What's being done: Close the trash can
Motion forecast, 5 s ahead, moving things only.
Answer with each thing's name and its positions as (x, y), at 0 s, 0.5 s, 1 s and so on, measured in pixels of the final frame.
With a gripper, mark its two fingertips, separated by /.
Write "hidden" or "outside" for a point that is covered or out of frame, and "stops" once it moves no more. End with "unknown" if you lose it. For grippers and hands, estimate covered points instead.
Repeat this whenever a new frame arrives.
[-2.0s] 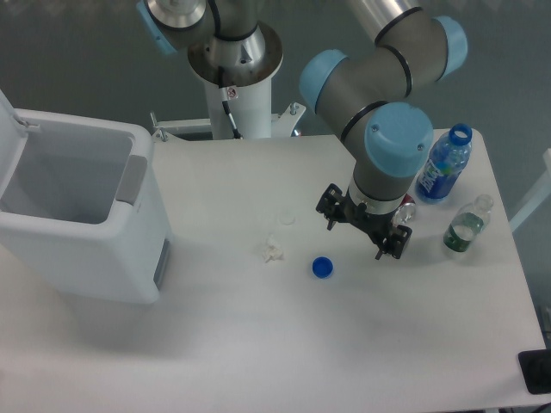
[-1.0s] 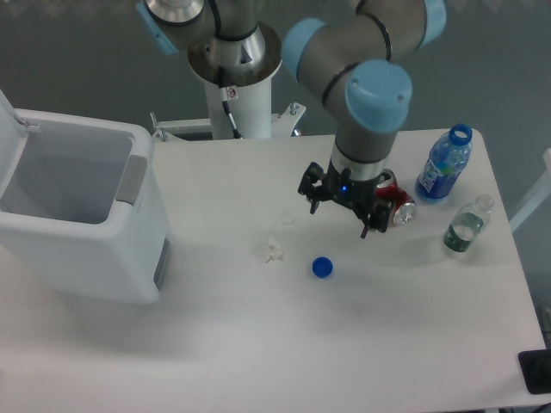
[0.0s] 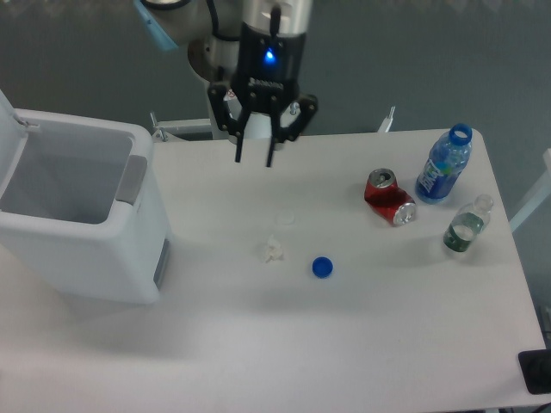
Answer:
gripper: (259, 163)/(234, 158) (176, 137)/(165, 135) (89, 96)/(80, 93) (16, 73)/(6, 69) outside outside outside outside outside outside outside

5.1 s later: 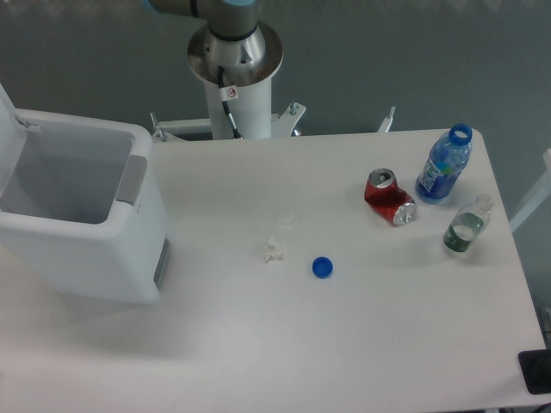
white trash can lid: (7, 139) (7, 135) (7, 129) (7, 123) (9, 123) (13, 132) (21, 143) (32, 153) (40, 158) (47, 161) (51, 163)
gripper: outside outside outside outside outside (10, 111)/(1, 109) (34, 122)/(25, 120) (62, 137)/(54, 135) (74, 146)/(66, 145) (91, 156)/(83, 155) (100, 166)/(92, 165)

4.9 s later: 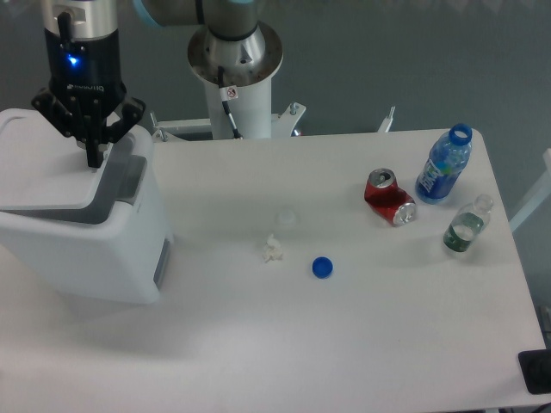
gripper: (100, 164)/(91, 163) (101, 168)/(93, 167) (105, 172)/(97, 171) (110, 181)/(102, 180) (112, 184)/(104, 183) (112, 186)/(105, 185) (112, 185)/(104, 184) (113, 186)/(106, 185) (115, 185)/(107, 184) (116, 186)/(108, 185) (111, 179)/(103, 178)

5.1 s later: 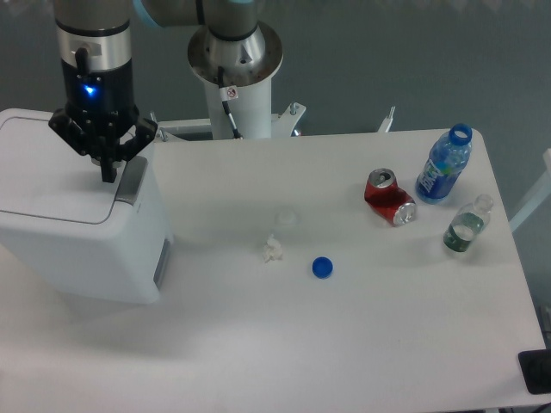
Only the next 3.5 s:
gripper: (111, 179)/(103, 178) (178, 181)/(151, 180) (240, 186)/(210, 188) (278, 200)/(249, 205) (312, 210)/(283, 217) (362, 219)/(339, 229) (374, 221)/(348, 233) (382, 229)/(354, 242)

